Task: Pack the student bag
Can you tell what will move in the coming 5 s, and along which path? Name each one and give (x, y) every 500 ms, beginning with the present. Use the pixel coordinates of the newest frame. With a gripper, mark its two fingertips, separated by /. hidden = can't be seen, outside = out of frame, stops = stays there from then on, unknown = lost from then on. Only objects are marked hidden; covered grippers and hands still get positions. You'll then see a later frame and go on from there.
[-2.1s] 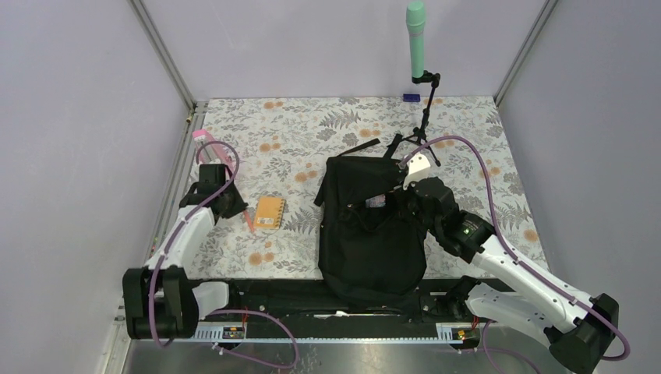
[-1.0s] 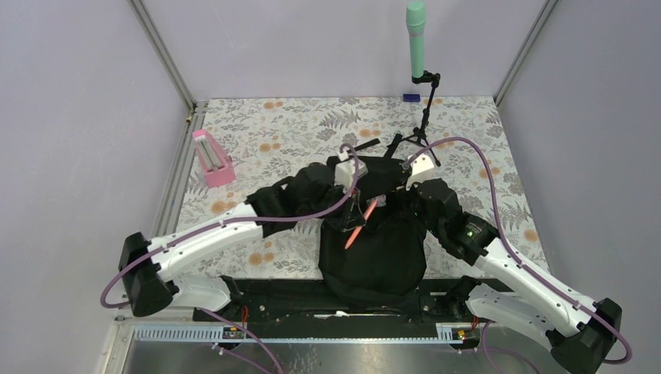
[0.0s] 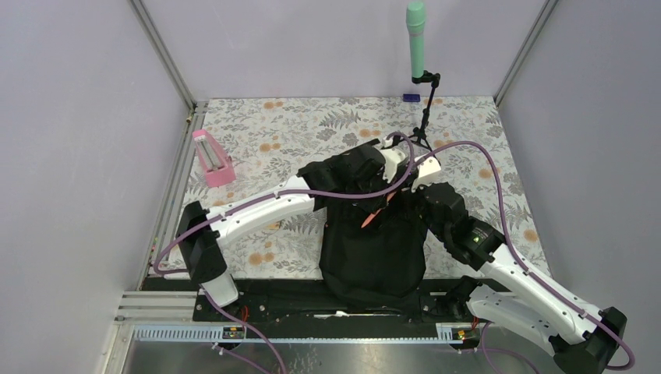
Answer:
orange pen: (380, 209) (382, 203) (384, 206) (385, 216) (386, 215) (387, 213) (388, 212) (389, 210) (386, 201) (384, 195) hidden
robot's left gripper: (383, 203)/(385, 204) (386, 195)/(388, 197) (382, 197)/(388, 202) (373, 193)/(388, 208) (354, 208)/(374, 220) (366, 234)/(380, 239) (369, 238)/(376, 239) (375, 224)/(377, 225) (368, 207)/(370, 207) (363, 205)/(367, 206) (352, 200)/(367, 207)
robot's right gripper: (401, 191)/(401, 191) (403, 190)/(403, 190) (402, 191)/(402, 191) (401, 191)/(401, 191) (401, 191)/(401, 190) (400, 191)/(401, 190) (400, 191)/(401, 190) (400, 191)/(401, 190) (400, 191)/(401, 190) (397, 190)/(397, 190) (386, 190)/(386, 190)

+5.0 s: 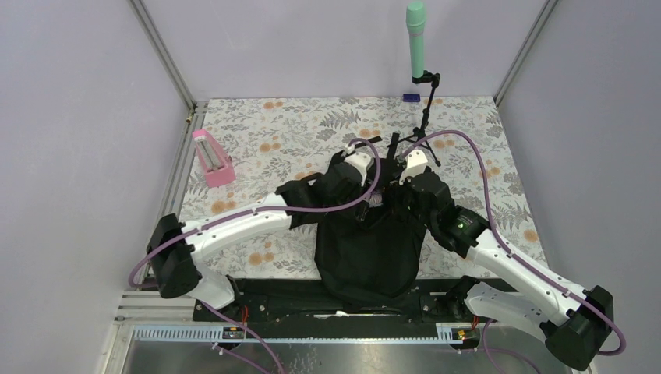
orange spiral notebook: hidden hidden (270, 213) (270, 213) (270, 213) (270, 213) (270, 213) (270, 213) hidden (343, 204) (350, 209)
robot's left gripper: (352, 199)/(367, 207) (321, 190)/(350, 200) (271, 206)/(301, 204) (256, 223)/(285, 215) (260, 223)/(287, 215) (263, 220)/(286, 216) (272, 218)/(289, 218) (280, 216)/(282, 216) (287, 210)/(289, 210) (322, 203)/(324, 204) (351, 224)/(352, 225)
robot's right gripper: (386, 190)/(386, 190) (391, 189)/(391, 189) (396, 190)/(397, 189) stops

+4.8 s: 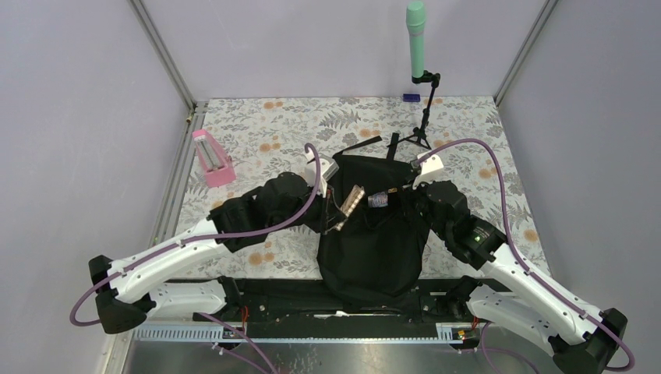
orange spiral notebook: (349, 207) (350, 211) (351, 216) (352, 216) (347, 224) (348, 223) (355, 219) (373, 214) (384, 218) (389, 222) (390, 227)
robot's left gripper: (344, 216)/(345, 216) (341, 229)/(342, 230) (332, 224)/(338, 226) (331, 223)/(344, 228) (333, 220)/(349, 226) (342, 220)/(344, 221) (343, 216)/(345, 216) (368, 215)/(369, 214) (377, 217)/(378, 216) (379, 219)/(380, 218) (379, 224)/(380, 223)

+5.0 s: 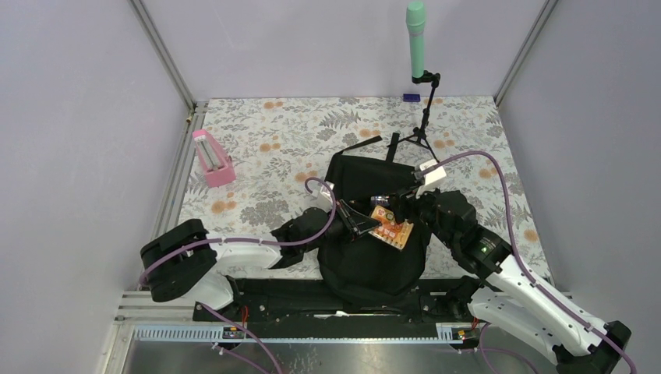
orange spiral notebook: (390, 227) (386, 221) (379, 212) (379, 208) (381, 201) (381, 199) (381, 198) (381, 195) (380, 193) hidden hidden
robot's left gripper: (380, 224)/(380, 223) (376, 215)/(376, 214) (369, 209)/(369, 208) (366, 204)/(367, 203) (375, 198)/(376, 197) (371, 194)/(373, 194) (368, 193)/(369, 192) (377, 188)/(378, 187) (379, 190)/(381, 189) (363, 187)/(380, 187) (325, 196)/(349, 197)
robot's right gripper: (388, 198)/(409, 188) (386, 197)/(409, 187) (396, 188)/(396, 188) (394, 191)/(394, 191) (389, 195)/(389, 195) (388, 195)/(388, 195) (388, 195)/(388, 195) (386, 200)/(386, 200) (389, 199)/(389, 199) (388, 199)/(405, 191) (385, 194)/(407, 184)

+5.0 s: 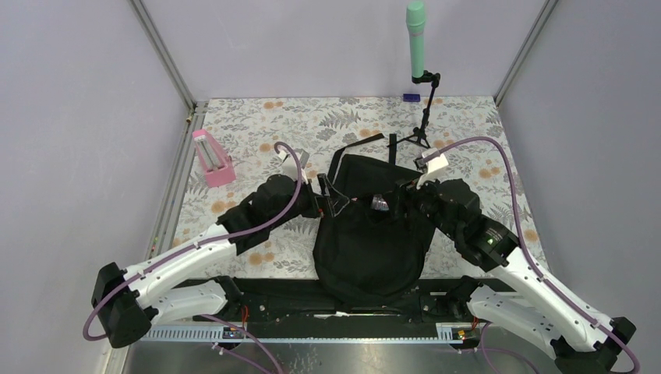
robot's left gripper: (324, 198)/(348, 199) (322, 210)/(342, 213) (327, 210)/(339, 212) (333, 210)/(334, 211) (333, 211)/(334, 211) (333, 211)/(334, 211) (333, 211)/(334, 211) (332, 210)/(333, 210) (330, 206)/(331, 207) (327, 201)/(328, 201) (322, 198)/(323, 198)
robot's right gripper: (383, 194)/(404, 185) (361, 211)/(369, 210) (358, 204)/(372, 205) (347, 198)/(364, 198) (336, 199)/(349, 197) (343, 203)/(353, 201) (350, 201)/(350, 201) (356, 200)/(356, 200) (362, 201)/(362, 201) (367, 201)/(367, 201) (367, 202)/(367, 202)

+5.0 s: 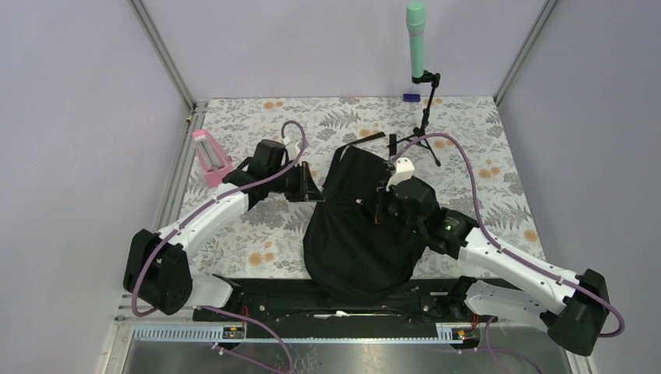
black backpack: (367, 226) (367, 227) (367, 227) (367, 227) (367, 227) (367, 227) (367, 227) (366, 227) (363, 226) (355, 223) (350, 222)
robot's left gripper: (322, 198)/(323, 197) (299, 186)/(308, 185) (331, 175)/(348, 182) (338, 188)/(351, 197) (335, 189)/(348, 201) (342, 189)/(353, 200) (353, 197)/(353, 198) (346, 188)/(346, 188) (336, 183)/(337, 184) (327, 179)/(327, 179) (322, 176)/(323, 177)
robot's right gripper: (367, 202)/(367, 202) (373, 205)/(373, 205) (369, 208)/(369, 208) (370, 209)/(370, 209) (369, 208)/(369, 208) (371, 209)/(371, 209) (373, 210)/(373, 210) (380, 205)/(380, 205) (384, 208)/(384, 208) (381, 208)/(381, 208) (378, 208)/(378, 208)

